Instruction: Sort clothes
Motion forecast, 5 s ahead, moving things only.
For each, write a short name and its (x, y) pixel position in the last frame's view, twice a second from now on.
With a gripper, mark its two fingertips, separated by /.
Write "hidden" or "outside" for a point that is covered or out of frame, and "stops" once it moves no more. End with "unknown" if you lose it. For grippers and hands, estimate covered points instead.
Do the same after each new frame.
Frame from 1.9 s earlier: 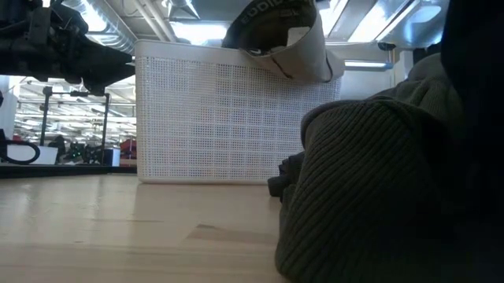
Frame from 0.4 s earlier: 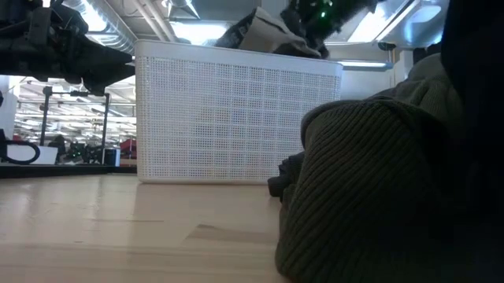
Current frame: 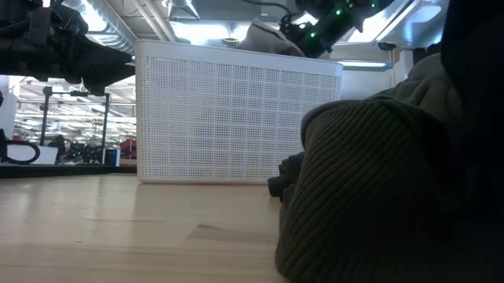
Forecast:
beige underwear: (266, 69) (264, 73) (263, 66) hidden (258, 88) hidden hidden hidden hidden hidden hidden
olive green hoodie: (382, 177) (382, 177) (382, 177) (382, 177) (382, 177) (382, 177) (382, 177) (382, 177) (378, 177) (362, 173) (342, 147)
large black garment: (476, 130) (476, 130) (476, 130) (476, 130) (476, 130) (476, 130) (476, 130) (476, 130) (471, 129) (445, 127) (426, 126)
right gripper: (269, 93)/(277, 96) (267, 99)/(276, 102) (259, 68)/(274, 73) (265, 104)/(276, 106) (254, 72)/(273, 76) outside outside outside outside outside outside

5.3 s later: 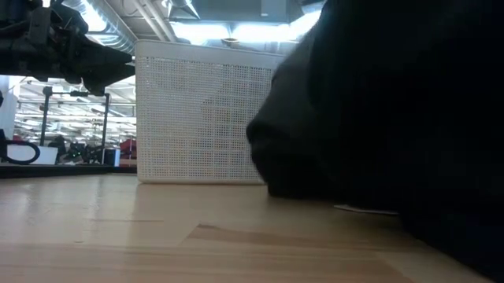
olive green hoodie: (327, 116) (300, 89) (271, 82) (261, 93) (263, 94) (265, 94) (265, 94) (258, 85) (250, 96) (246, 101) (246, 101)

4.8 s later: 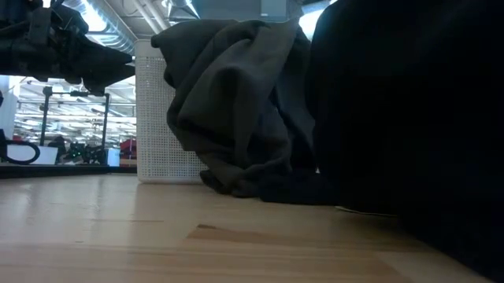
olive green hoodie: (246, 101) (246, 101) (254, 77) (262, 52) (267, 39) (266, 52) (264, 64) (264, 72) (265, 80) (266, 86) (266, 86)

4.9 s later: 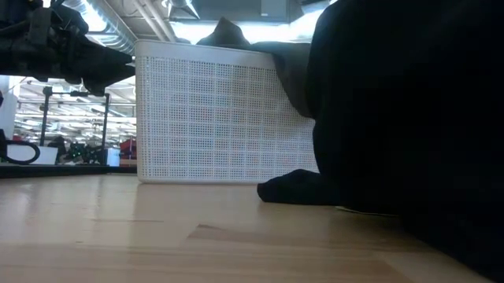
olive green hoodie: (266, 86) (266, 86) (266, 86) (266, 86) hidden hidden (283, 79) (282, 75) (283, 82) stops
large black garment: (413, 126) (417, 132) (398, 151) (335, 125) (272, 83) hidden hidden hidden hidden hidden hidden
black underwear with white tag: (327, 186) (328, 186) (318, 180) (281, 174) (260, 168) stops
right gripper: outside outside (432, 129)/(448, 133) (406, 122)/(417, 126) outside outside (266, 85)/(276, 88) (260, 93)/(274, 96) (260, 50)/(274, 52) (299, 60)/(320, 62) (339, 69)/(365, 73)

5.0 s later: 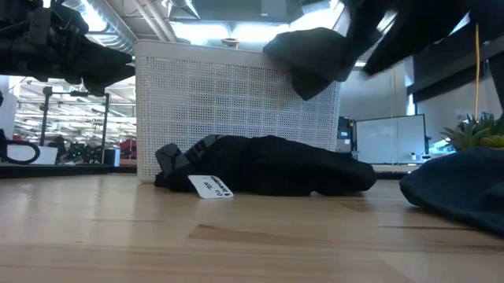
olive green hoodie: (283, 82) (277, 79) (271, 85) (268, 90) stops
black underwear with white tag: (263, 167) (263, 167) (263, 167) (263, 167) (263, 167) (256, 148) (244, 112) (218, 12) (261, 29) (272, 52) (279, 167)
right gripper: (339, 69)/(365, 73) (297, 29)/(308, 32) outside outside (282, 47)/(296, 50) (282, 67)/(293, 70) (282, 83)/(291, 85) outside (254, 2)/(263, 3) outside outside

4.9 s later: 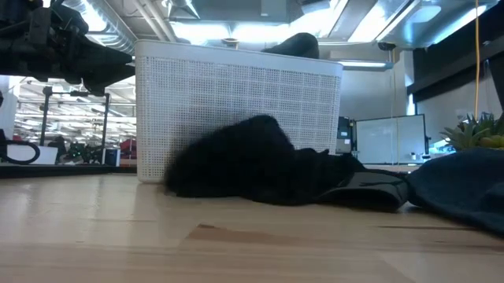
black underwear with white tag: (280, 167) (278, 168) (272, 144) (254, 83) (208, 20) (239, 38) (252, 49) stops
dark blue garment: (461, 189) (461, 189) (461, 189) (461, 189) (461, 189) (461, 189) (461, 189) (461, 189) (452, 200) (394, 194) (281, 61)
right gripper: outside outside (300, 120)/(314, 123) (272, 17)/(282, 19) outside (228, 3)/(238, 5) outside outside (495, 175)/(502, 178) (426, 167)/(439, 170) outside

